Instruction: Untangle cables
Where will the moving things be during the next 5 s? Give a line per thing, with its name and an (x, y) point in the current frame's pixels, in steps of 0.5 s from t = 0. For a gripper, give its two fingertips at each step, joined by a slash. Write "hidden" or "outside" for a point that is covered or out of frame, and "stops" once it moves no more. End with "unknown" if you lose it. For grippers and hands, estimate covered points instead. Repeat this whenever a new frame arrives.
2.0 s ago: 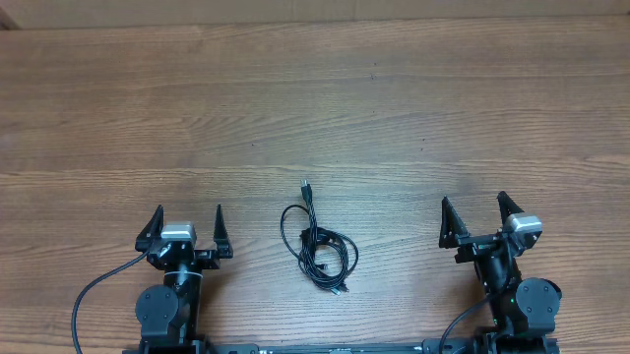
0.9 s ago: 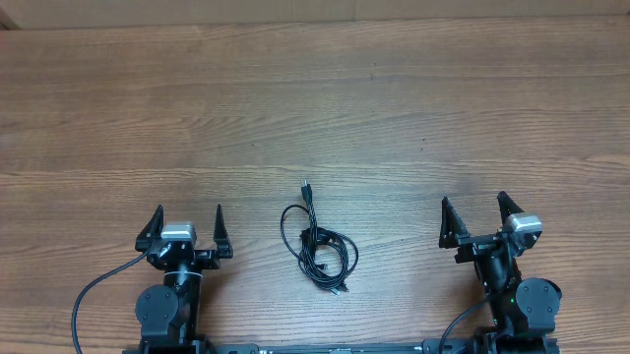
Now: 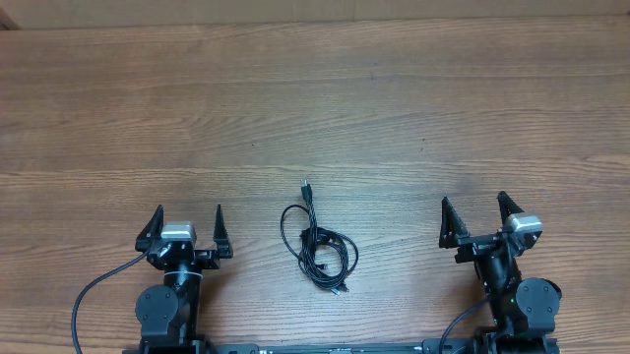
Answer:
robot's left gripper: (164, 208)/(218, 207) (164, 208)/(218, 207) (167, 219)/(221, 219) (172, 194)/(228, 202) (216, 184)/(261, 207) (267, 199)/(299, 232) (274, 205)/(304, 233) (295, 217)/(322, 247) (300, 216)/(325, 248) (302, 221)/(323, 249) (313, 224)/(331, 254)

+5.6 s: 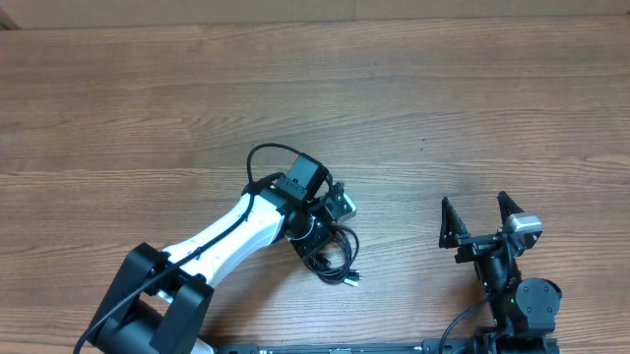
black cable bundle: (327, 247) (336, 223) (333, 179) (347, 168) (359, 155) (361, 154) (361, 159) (361, 161) (360, 164) (361, 169) (365, 173)
robot's left gripper: (321, 240)/(322, 240) (329, 215)/(330, 216) (324, 174)/(325, 174) (336, 166)/(336, 166) (349, 152)/(350, 152) (348, 154)/(349, 154) (353, 160)/(353, 160) (349, 161)/(350, 161) (347, 167)/(347, 166) (353, 172)/(354, 171) (353, 173)/(353, 173)
robot's right gripper: (448, 201)/(498, 195) (448, 201)/(498, 195) (448, 201)/(498, 195) (448, 201)/(498, 195) (424, 215)/(467, 195) (426, 215)/(456, 197) (419, 190)/(447, 182) (395, 182)/(408, 171) (392, 176)/(407, 181) (373, 175)/(393, 181) (380, 174)/(392, 178)

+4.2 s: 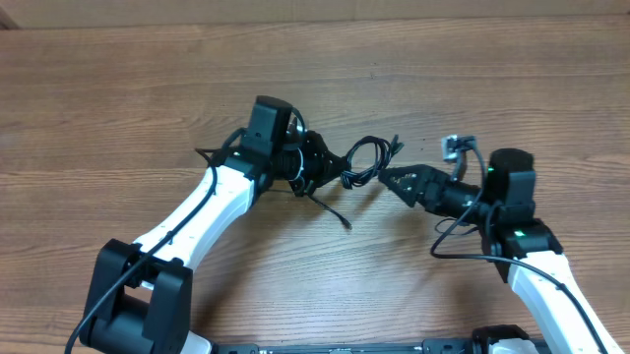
black cable bundle: (359, 167) (363, 171) (366, 174) (367, 174) (366, 173) (366, 173) (366, 173) (366, 173) (366, 173) (367, 175) (371, 172)
robot's left gripper: (348, 168)/(348, 167) (352, 173)/(353, 172) (356, 174)/(356, 173) stops
robot's right gripper: (381, 176)/(400, 182) (378, 174)/(393, 179) (380, 173)/(392, 177) (382, 174)/(390, 176) (386, 175)/(387, 176) (387, 175)/(387, 175) (387, 175)/(387, 175) (387, 175)/(387, 175) (387, 175)/(387, 175) (389, 178)/(389, 178) (393, 181)/(393, 181)

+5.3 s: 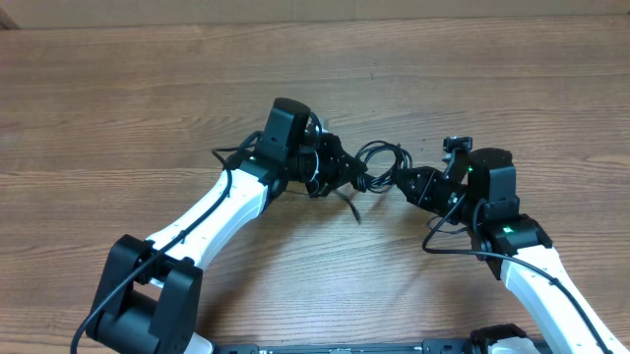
black cable bundle: (374, 170) (379, 167) (384, 163) (389, 183) (391, 177) (393, 158) (396, 144) (388, 147) (384, 155) (382, 161) (382, 166)
robot's left gripper: (365, 168)/(365, 168) (374, 162)/(374, 162) (376, 164)/(378, 162) (376, 174)/(388, 153) (370, 170)/(392, 149) (360, 172)/(385, 153) (353, 167)/(379, 152) (362, 160)/(395, 159) (369, 155)/(387, 160) (375, 156)/(377, 157) (363, 166)/(364, 166)
robot's right gripper: (398, 178)/(398, 178) (404, 175)/(404, 175) (406, 174)/(406, 174) (414, 184)/(414, 184) (413, 178)/(414, 178) (417, 155)/(417, 155) (434, 136)/(434, 136) (421, 144)/(421, 144) (415, 149)/(415, 149) (413, 154)/(413, 154) (417, 154)/(417, 154)

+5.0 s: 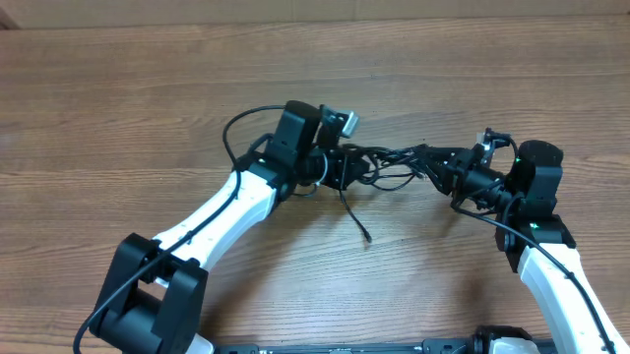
black cable bundle: (382, 166) (373, 173) (374, 176) (379, 173) (386, 167) (391, 164) (391, 167) (389, 166) (384, 167) (378, 168) (365, 171)
robot's left gripper: (363, 166)/(364, 166) (346, 162)/(347, 162) (348, 162)/(349, 162) (356, 158)/(357, 158) (356, 157)/(357, 157) (370, 150)/(370, 150) (370, 152)/(371, 152) (368, 151)/(368, 150) (362, 161)/(363, 161) (342, 168)/(343, 168) (331, 165)/(332, 165)
robot's right gripper: (417, 154)/(417, 154) (425, 179)/(425, 179) (434, 194)/(434, 195) (442, 205)/(442, 206) (442, 204)/(448, 222) (427, 182)/(438, 209) (415, 176)/(436, 204) (413, 175)/(436, 199) (402, 173)/(424, 179) (396, 179)/(410, 172) (398, 179)/(418, 181)

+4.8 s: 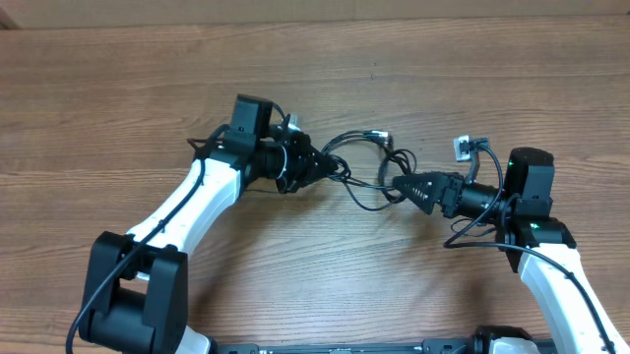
black cable bundle: (372, 167) (355, 178) (368, 192) (382, 187) (390, 206) (393, 207) (393, 207) (392, 209) (405, 192) (406, 187) (402, 188)
robot's left gripper: (334, 168)/(335, 167) (328, 178)/(328, 178) (348, 187)/(349, 188) (368, 177)/(368, 178) (370, 194)/(370, 194) (374, 199)/(374, 199) (374, 199)/(375, 200) (376, 186)/(377, 220) (370, 184)/(373, 221) (369, 183)/(372, 219) (375, 180)/(375, 218)
robot's right gripper: (396, 183)/(413, 181) (399, 177)/(421, 179) (395, 185)/(412, 170) (375, 203)/(385, 182) (372, 201)/(385, 180) (374, 196)/(383, 182) (378, 190)/(378, 189) (379, 187)/(380, 186) (412, 164)/(412, 164) (417, 157)/(417, 157) (416, 156)/(416, 156)

